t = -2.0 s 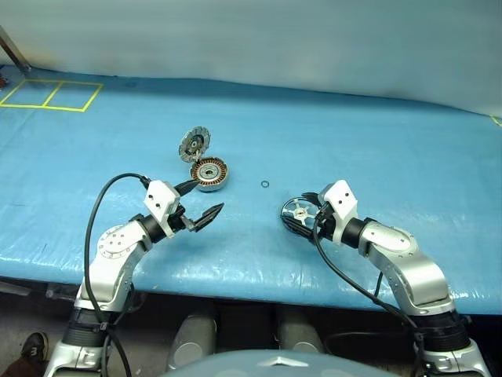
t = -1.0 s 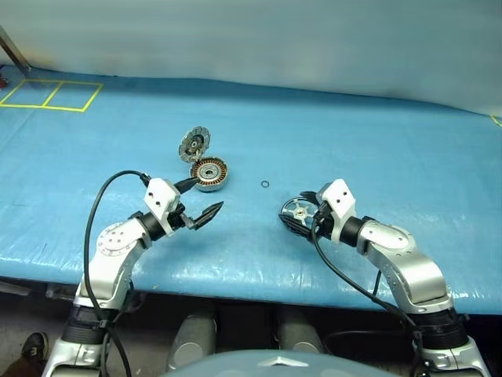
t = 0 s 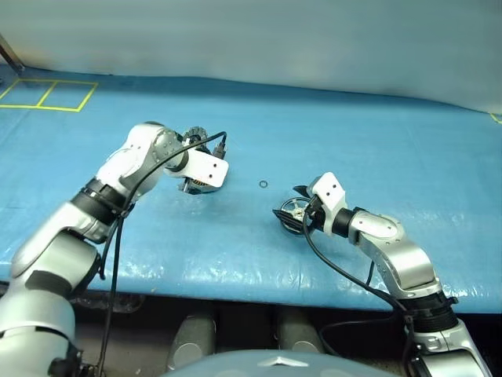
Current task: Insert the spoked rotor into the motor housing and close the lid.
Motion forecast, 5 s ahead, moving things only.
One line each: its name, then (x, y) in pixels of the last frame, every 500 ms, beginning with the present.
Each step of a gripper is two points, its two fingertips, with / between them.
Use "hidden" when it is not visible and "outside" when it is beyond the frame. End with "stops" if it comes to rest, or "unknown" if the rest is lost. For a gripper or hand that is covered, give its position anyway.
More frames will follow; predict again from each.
motor housing with copper coils: (207, 174) (207, 174) (207, 174) (207, 174) (204, 174) (204, 174) (204, 174) (203, 176) (222, 202) (222, 213) (223, 221)
round metal lid: (193, 144) (191, 144) (191, 144) (191, 144) (189, 145) (188, 147) (188, 147) (191, 146) (217, 168) (220, 177) (220, 185)
left gripper: (212, 163)/(199, 188) (213, 163)/(199, 189) (210, 163)/(193, 188) (212, 166)/(193, 191) (210, 166)/(192, 189) (210, 167)/(197, 188) (210, 167)/(197, 188) (209, 168)/(195, 189) (225, 192)/(213, 216) (222, 200)/(212, 225) (221, 214)/(202, 245)

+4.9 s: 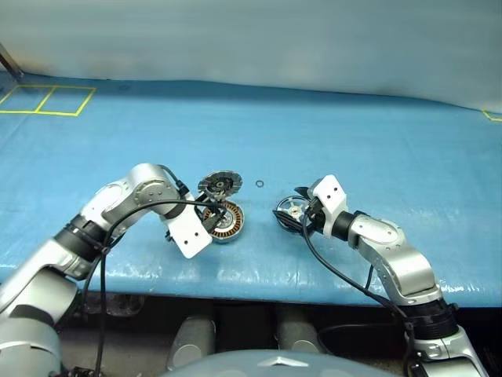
small black ring washer: (260, 184) (260, 184) (260, 184) (260, 184) (255, 187) (253, 188) (252, 188) (251, 189) (253, 191) (255, 202) (233, 214)
spoked rotor: (295, 214) (295, 214) (295, 214) (295, 213) (297, 214) (299, 214) (298, 214) (300, 215) (302, 218) (307, 221) (311, 221)
left gripper: (221, 210)/(202, 240) (220, 228)/(201, 265) (204, 199)/(214, 231) (191, 190)/(214, 216) (187, 194)/(211, 217) (186, 197)/(209, 220) (185, 200)/(207, 225) (181, 199)/(203, 222) (178, 199)/(201, 221) (183, 200)/(204, 223) (188, 202)/(208, 228)
right gripper: (272, 210)/(293, 189) (263, 207)/(284, 185) (252, 194)/(273, 178) (244, 190)/(265, 176) (251, 190)/(261, 183) (257, 187)/(260, 184) (252, 188)/(258, 184) (242, 191)/(256, 184) (250, 194)/(256, 189) (252, 204)/(255, 199) (230, 218)/(235, 210)

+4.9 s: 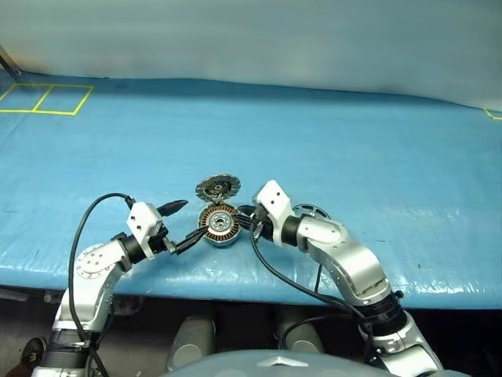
small black ring washer: (236, 213) (220, 221) (218, 221) (218, 221) (218, 221) (218, 221) (219, 221) (219, 221) stops
right gripper: (232, 217)/(238, 208) (220, 225)/(224, 217) (217, 225)/(221, 217) (215, 225)/(219, 217) (216, 224)/(220, 217) (217, 223)/(221, 216) (213, 221)/(218, 214) (212, 220)/(217, 213) (216, 219)/(219, 215) (238, 210)/(240, 208) (289, 212)/(291, 206)

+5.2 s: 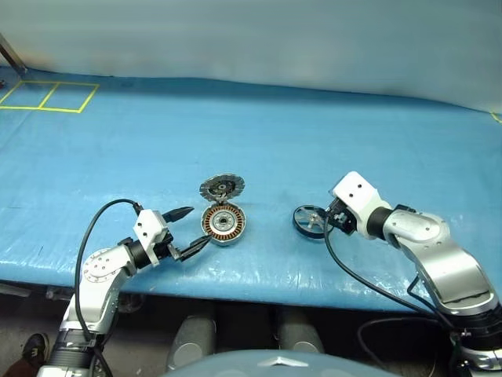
spoked rotor: (313, 221) (314, 222) (316, 223) (311, 223) (294, 214) (263, 215) (240, 215) (229, 213) (224, 216) (222, 221) (221, 221)
left gripper: (195, 208)/(213, 235) (195, 210)/(213, 238) (195, 212)/(213, 240) (194, 213)/(212, 240) (193, 214)/(211, 240) (190, 214)/(210, 240) (190, 214)/(209, 240) (189, 215)/(209, 241) (189, 215)/(208, 241) (189, 214)/(208, 240) (184, 206)/(204, 230)
right gripper: (314, 217)/(317, 209) (319, 228)/(328, 216) (315, 230)/(324, 218) (310, 228)/(319, 216) (292, 221)/(301, 207) (263, 222)/(270, 208) (241, 222)/(247, 207) (231, 219)/(237, 204) (227, 223)/(235, 202) (224, 228)/(237, 200) (223, 221)/(231, 202)

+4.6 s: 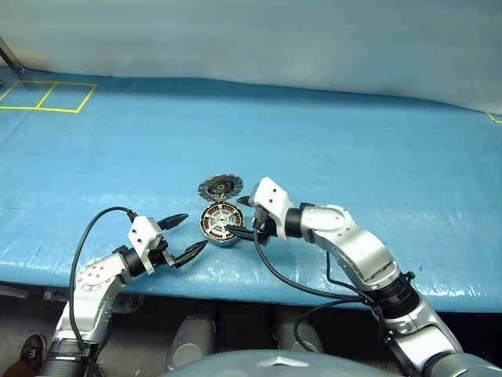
round metal lid: (220, 187) (220, 187) (219, 188) (220, 187) (220, 188) (219, 197) (222, 217) stops
left gripper: (189, 214)/(208, 240) (182, 204)/(203, 227) (175, 193)/(197, 214) (176, 169)/(193, 182) (203, 151)/(205, 153) (235, 173)/(236, 176) (233, 203)/(234, 206) (234, 218)/(234, 221) (206, 206)/(207, 208) (198, 214)/(200, 216) (197, 217)/(198, 219)
right gripper: (224, 228)/(237, 200) (222, 220)/(230, 202) (220, 212)/(223, 205) (232, 210)/(232, 207) (251, 214)/(252, 211) (257, 214)/(259, 211) (256, 219)/(258, 216) (249, 210)/(251, 207) (217, 225)/(236, 203) (211, 229)/(230, 203) (210, 229)/(228, 204)

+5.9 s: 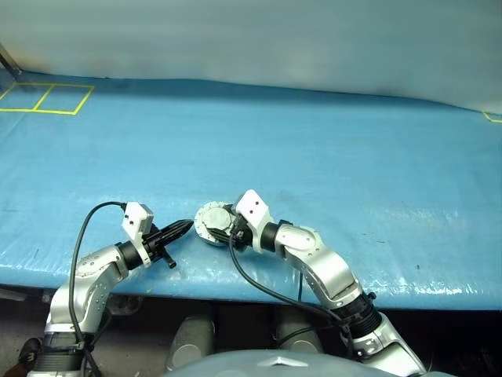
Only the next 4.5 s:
left gripper: (192, 220)/(194, 222) (193, 220)/(195, 222) (194, 220)/(196, 222) (196, 221)/(197, 223) (196, 221)/(197, 224) (196, 220)/(197, 222) (196, 216)/(198, 219) (197, 213)/(198, 215) (207, 215)/(209, 218) (202, 220)/(204, 222)

